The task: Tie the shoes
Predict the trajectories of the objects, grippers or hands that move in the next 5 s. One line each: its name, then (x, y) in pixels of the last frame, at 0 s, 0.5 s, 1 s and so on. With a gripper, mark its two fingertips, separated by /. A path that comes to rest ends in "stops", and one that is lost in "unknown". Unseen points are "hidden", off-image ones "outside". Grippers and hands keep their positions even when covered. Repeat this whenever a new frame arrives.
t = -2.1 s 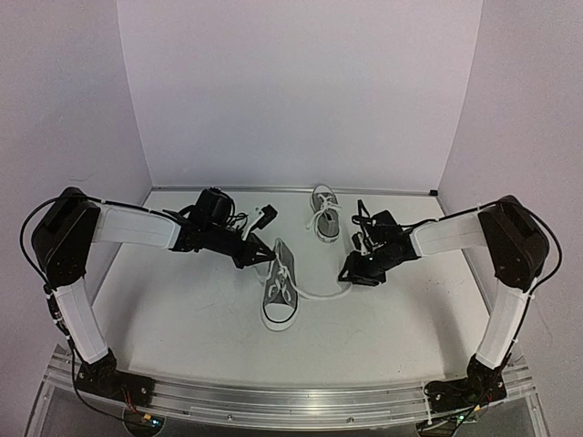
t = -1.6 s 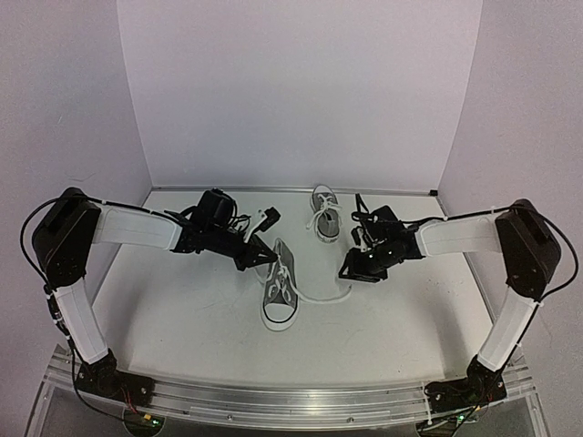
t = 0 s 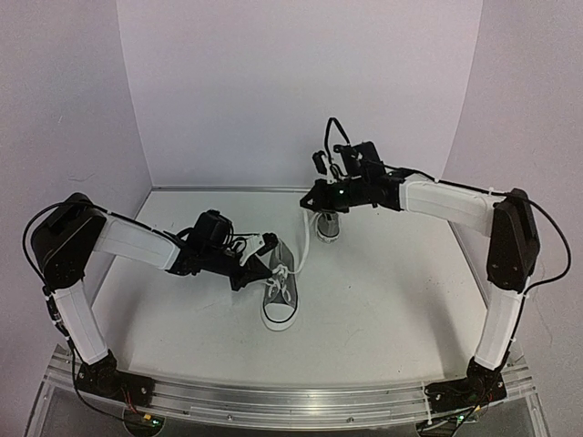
white shoelace: (288, 267) (277, 265) (275, 271) (275, 274) stops
left gripper: (272, 275)/(272, 272) (275, 272)/(275, 269) (277, 275)/(277, 272) (280, 275)/(280, 272) (286, 269)/(286, 267) (290, 265)/(290, 262) (290, 265)/(290, 263) (288, 267)/(288, 264) (284, 267)/(284, 264) stops
right gripper: (301, 202)/(301, 205) (244, 208)/(245, 210) (229, 229)/(230, 233) (246, 216)/(249, 222) (268, 219)/(270, 222) (264, 263)/(267, 267) (279, 251)/(281, 254) (304, 248)/(305, 251) (296, 256)/(297, 258) (283, 259)/(283, 262) (284, 264)/(286, 267)

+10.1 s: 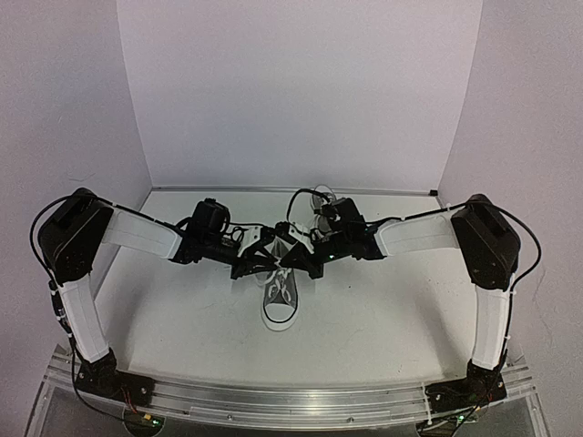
white shoelace: (272, 274) (272, 274) (272, 274) (272, 274) (272, 273) (273, 273) (276, 278) (281, 283) stops
left gripper: (277, 268)/(277, 259) (260, 261)/(257, 250) (248, 264)/(243, 257) (240, 269)/(236, 264) (237, 268)/(236, 265) (256, 274)/(256, 271) (296, 291)/(296, 289) (319, 289)/(320, 277) (287, 262)/(284, 249) (276, 260)/(273, 251) (278, 261)/(277, 256)

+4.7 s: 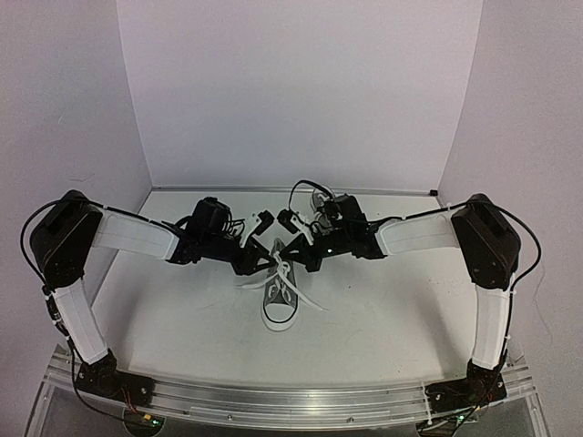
left gripper: (276, 264)/(274, 258) (280, 259)/(279, 255) (276, 259)/(276, 256) (271, 263)/(271, 260) (271, 265)/(271, 262) (270, 266)/(270, 263) (270, 265)/(270, 262) (270, 268)/(269, 264) (269, 274)/(268, 270) (268, 272)/(267, 269) (260, 267)/(259, 262)
right gripper: (280, 253)/(281, 256) (280, 253)/(281, 256) (282, 251)/(280, 260) (284, 255)/(281, 261) (283, 259)/(281, 263) (283, 261)/(283, 265) stops

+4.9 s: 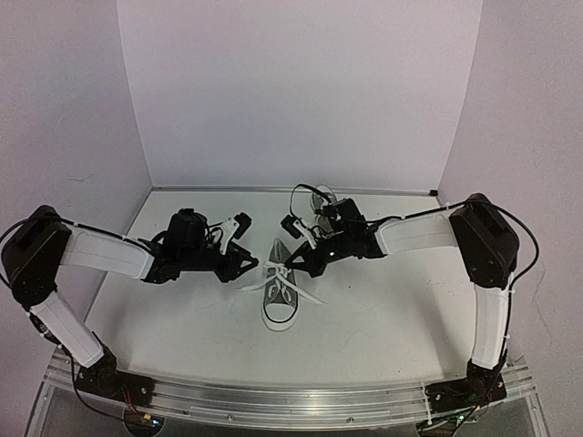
left gripper: (258, 264)/(256, 259) (272, 285)/(276, 275) (276, 286)/(280, 277) (278, 285)/(281, 280) (281, 277)/(283, 275) (285, 276)/(286, 273) stops

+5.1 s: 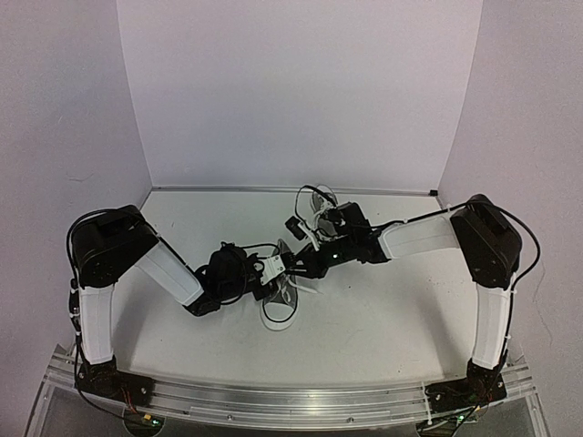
left gripper: (288, 274)/(288, 271) (289, 274)/(289, 271) (289, 274)/(289, 271) (290, 275)/(290, 272) (291, 275)/(291, 272) (291, 275)/(291, 272) (291, 275)/(291, 272) (290, 275)/(290, 272) (287, 277)/(286, 270) (276, 282)/(276, 270) (277, 269)/(273, 256)
right gripper: (285, 267)/(287, 273) (304, 239)/(305, 243) (298, 258)/(299, 261) (295, 263)/(296, 266) (291, 268)/(292, 270) stops

